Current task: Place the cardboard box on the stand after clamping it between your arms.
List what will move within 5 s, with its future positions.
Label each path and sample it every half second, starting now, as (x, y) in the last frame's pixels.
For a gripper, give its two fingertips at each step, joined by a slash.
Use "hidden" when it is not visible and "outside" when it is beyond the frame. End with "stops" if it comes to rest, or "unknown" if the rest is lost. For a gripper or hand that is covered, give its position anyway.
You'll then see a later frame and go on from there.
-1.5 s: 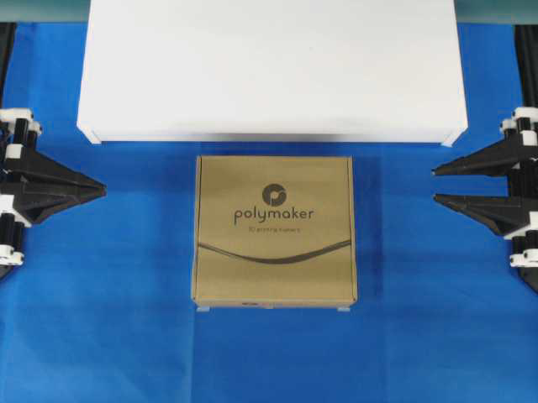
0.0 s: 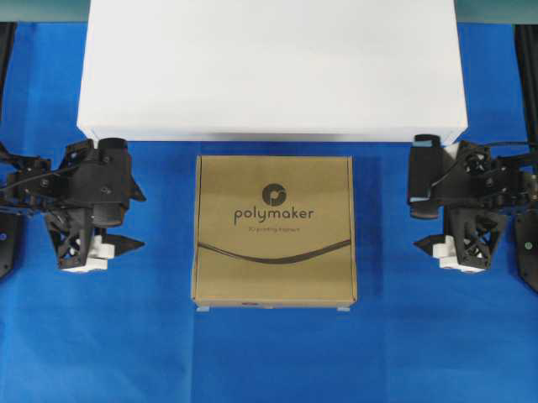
brown Polymaker cardboard box: (274, 231) (274, 231) (274, 231) (273, 231) (271, 231) (272, 213) (274, 196) (275, 178) (275, 132) (278, 86) (276, 58)
robot's left gripper: (151, 194)/(148, 244) (172, 198)/(168, 254) (191, 203)/(188, 256) (210, 202)/(207, 254) (212, 199)/(208, 252) (214, 177)/(211, 235) (204, 161)/(201, 224) (204, 142)/(204, 203) (208, 96)/(210, 155) (212, 43)/(216, 101) (214, 18)/(221, 72)
robot's right gripper: (406, 245)/(410, 195) (392, 251)/(396, 198) (358, 252)/(364, 201) (334, 252)/(340, 203) (332, 251)/(338, 202) (349, 241)/(354, 187) (350, 229)/(355, 170) (352, 207)/(355, 149) (351, 163)/(355, 108) (349, 116)/(355, 63) (345, 81)/(350, 30)

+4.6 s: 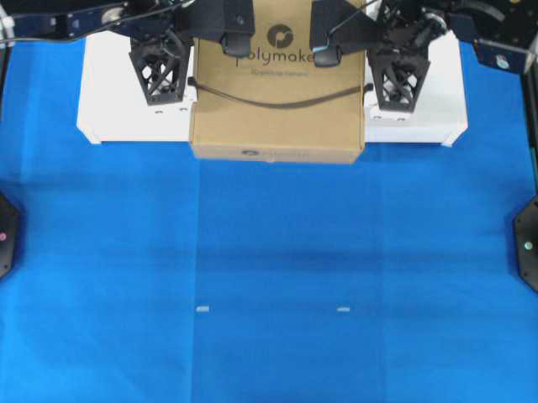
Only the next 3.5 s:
brown Polymaker cardboard box: (278, 80) (276, 54) (280, 49) (282, 49) (285, 53) stops
robot's left gripper: (213, 39)/(217, 96) (214, 15)/(221, 69) (218, 10)/(224, 64) outside/(225, 52) (210, 6)/(220, 59) (185, 4)/(197, 58) (157, 16)/(171, 74) (129, 54)/(146, 119)
robot's right gripper: (350, 110)/(355, 57) (344, 77)/(348, 25) (345, 68)/(348, 18) (348, 66)/(353, 17) (361, 68)/(366, 20) (378, 68)/(386, 19) (393, 69)/(411, 17) (393, 115)/(415, 58)

